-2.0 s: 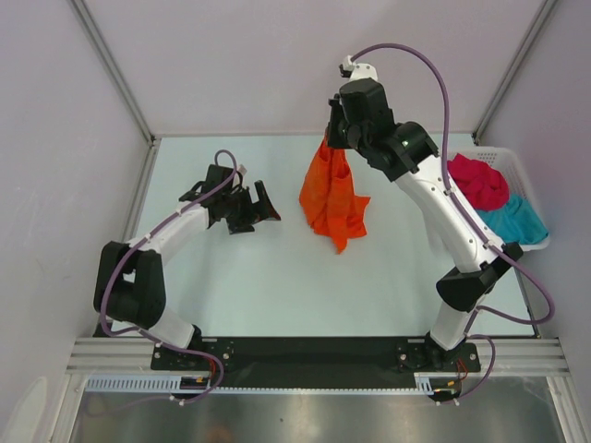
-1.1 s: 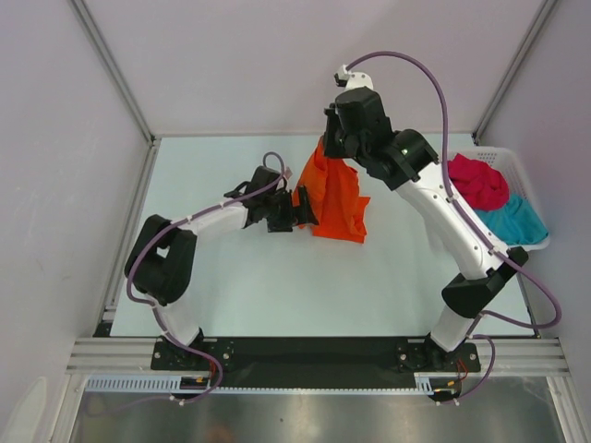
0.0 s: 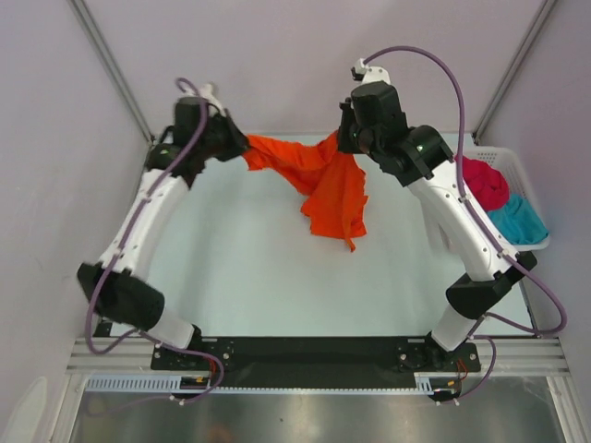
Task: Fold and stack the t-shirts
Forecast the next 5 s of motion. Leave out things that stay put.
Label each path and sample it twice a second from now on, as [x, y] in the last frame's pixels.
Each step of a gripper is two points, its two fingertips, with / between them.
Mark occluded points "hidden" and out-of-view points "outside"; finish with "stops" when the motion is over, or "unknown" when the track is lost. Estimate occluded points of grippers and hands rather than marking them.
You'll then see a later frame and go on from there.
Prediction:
orange t-shirt: [323, 182] [268, 176] [298, 225] [310, 228] [319, 215] [334, 217] [339, 220] [340, 221] [340, 221] [340, 221] [339, 216]
robot's left gripper: [254, 144]/[254, 144] [186, 118]/[186, 118] [208, 127]/[208, 127] [258, 170]/[258, 170] [266, 125]/[266, 125] [265, 143]/[288, 132] [270, 199]/[297, 194] [271, 260]/[299, 259] [288, 273]/[315, 274] [306, 268]/[312, 269] [295, 240]/[295, 240]
robot's right gripper: [339, 135]/[339, 135] [326, 135]/[326, 135] [339, 142]/[339, 142] [363, 169]/[363, 169] [378, 148]/[378, 148] [410, 151]/[410, 151] [400, 153]/[416, 155] [380, 199]/[394, 200] [370, 222]/[384, 222] [370, 230]/[382, 230] [374, 234]/[387, 234]

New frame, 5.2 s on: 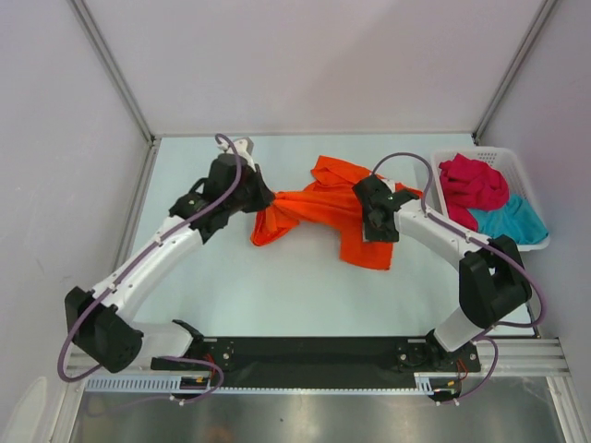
orange t-shirt: [339, 209] [330, 210] [327, 210] [325, 209] [322, 210] stops
robot's left gripper: [274, 196]/[274, 196] [254, 197]/[254, 197] [249, 197]/[249, 197] [243, 197]/[243, 197] [239, 194]/[239, 194] [239, 186]/[239, 186] [241, 191]/[241, 191] [241, 192]/[241, 192] [239, 192]/[239, 192] [231, 209]/[255, 202] [220, 231]/[248, 222]
robot's right gripper: [372, 240]/[385, 240] [364, 248]/[377, 248] [353, 260]/[365, 259] [358, 265]/[358, 265] [357, 258]/[357, 258] [358, 219]/[359, 219] [334, 265]/[340, 264] [331, 273]/[341, 272] [336, 274]/[336, 274] [342, 254]/[342, 254] [354, 249]/[354, 249]

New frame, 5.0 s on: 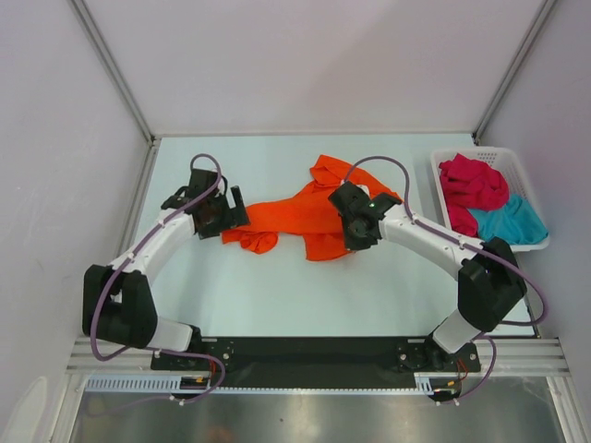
orange t-shirt: [319, 209] [320, 209] [321, 209] [321, 209] [322, 209] [313, 200] [304, 180] [305, 169] [278, 179] [221, 158] [232, 188]
robot's left gripper: [219, 232]/[247, 222] [217, 242]/[236, 225] [209, 238]/[222, 220] [214, 245]/[220, 234] [222, 237]/[225, 230] [225, 222]/[225, 222] [186, 117]/[186, 117] [173, 115]/[173, 115] [186, 96]/[186, 96] [159, 49]/[159, 49] [246, 129]/[246, 129]
robot's right gripper: [355, 248]/[355, 248] [371, 240]/[371, 240] [378, 239]/[378, 239] [381, 240]/[381, 240] [381, 237]/[381, 237] [385, 217]/[385, 217] [448, 111]/[448, 111] [462, 108]/[462, 108] [440, 92]/[440, 92] [489, 51]/[489, 51] [364, 160]/[364, 160]

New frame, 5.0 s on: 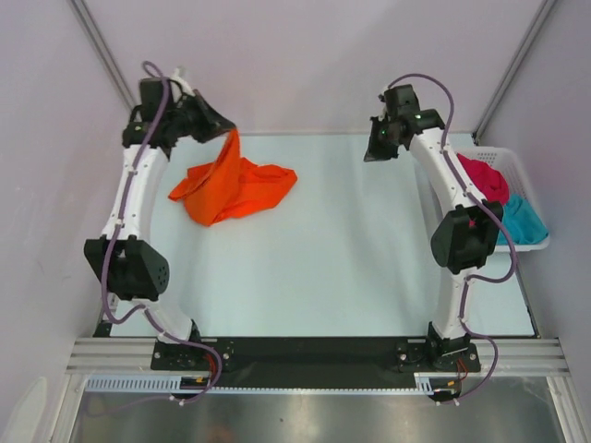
orange t-shirt: [231, 187] [287, 215] [306, 298] [307, 253] [280, 182] [288, 196] [307, 230] [310, 241] stops
robot's left gripper: [235, 125]/[235, 125] [351, 210]/[351, 210] [287, 231]/[287, 231] [279, 117]/[279, 117] [237, 66]/[237, 66] [300, 142]/[300, 142] [347, 200]/[347, 200] [332, 216]/[332, 216] [329, 219]/[329, 219] [326, 222]/[326, 222] [317, 222]/[317, 222]
robot's right gripper: [367, 158]/[367, 158] [373, 156]/[373, 156] [369, 155]/[370, 155] [366, 157]/[367, 157] [368, 158]/[369, 158] [357, 170]/[359, 170] [356, 169]/[358, 169] [318, 168]/[320, 168] [271, 214]/[276, 213] [272, 236]/[281, 235] [268, 249]/[277, 246]

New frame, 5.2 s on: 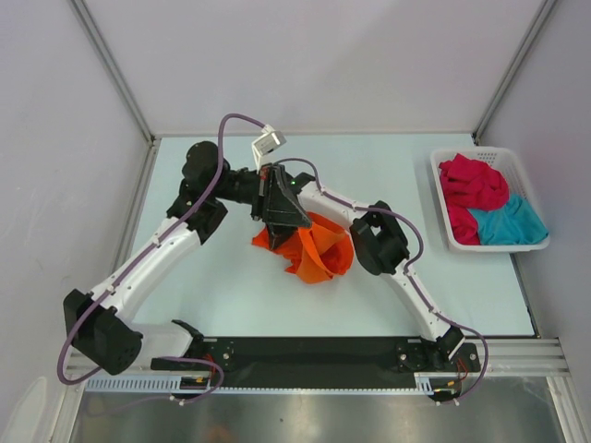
orange t-shirt: [311, 246] [312, 240] [323, 201] [319, 157] [309, 143] [308, 130] [329, 112] [324, 116] [323, 114] [351, 108] [327, 186]
robot's left gripper: [312, 222]/[312, 222] [298, 217]/[298, 217] [266, 173]/[266, 173] [209, 117]/[209, 117] [191, 92]/[191, 92] [193, 82]/[193, 82] [163, 30]/[163, 30] [172, 34]/[172, 34] [178, 28]/[178, 28] [195, 92]/[195, 92] [216, 174]/[216, 174]
robot's right gripper: [272, 249]/[273, 249] [279, 235]/[279, 235] [363, 124]/[363, 124] [420, 85]/[420, 85] [429, 77]/[429, 77] [425, 77]/[425, 77] [507, 26]/[507, 26] [473, 39]/[473, 39] [462, 33]/[462, 33] [451, 98]/[451, 98] [390, 199]/[390, 199]

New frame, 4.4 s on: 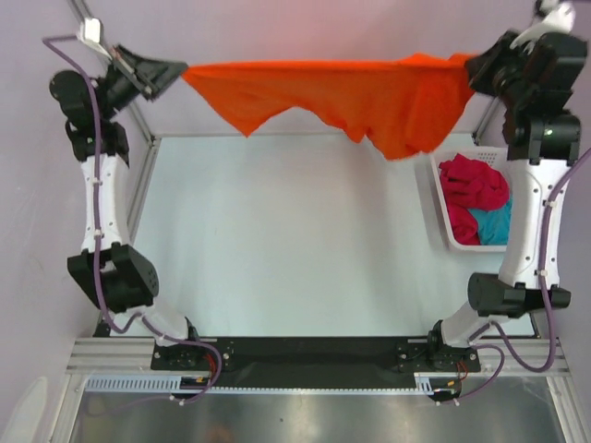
orange t-shirt: [356, 93] [329, 182] [321, 199] [322, 213] [320, 220] [316, 221] stops
robot's left gripper: [185, 64]/[185, 64] [217, 170]/[217, 170] [219, 199]/[219, 199] [205, 209]/[205, 209] [193, 221]/[203, 200] [189, 211]/[197, 186] [193, 217]/[201, 194] [194, 220]/[203, 197] [197, 221]/[206, 198] [197, 221]/[206, 198] [211, 227]/[222, 205]
robot's right gripper: [469, 64]/[469, 64] [397, 193]/[397, 193] [378, 232]/[378, 232] [394, 244]/[396, 245] [391, 246]/[398, 247] [368, 190]/[375, 192] [370, 156]/[376, 158] [381, 169]/[387, 172] [380, 169]/[380, 169] [410, 158]/[410, 158] [378, 180]/[379, 180]

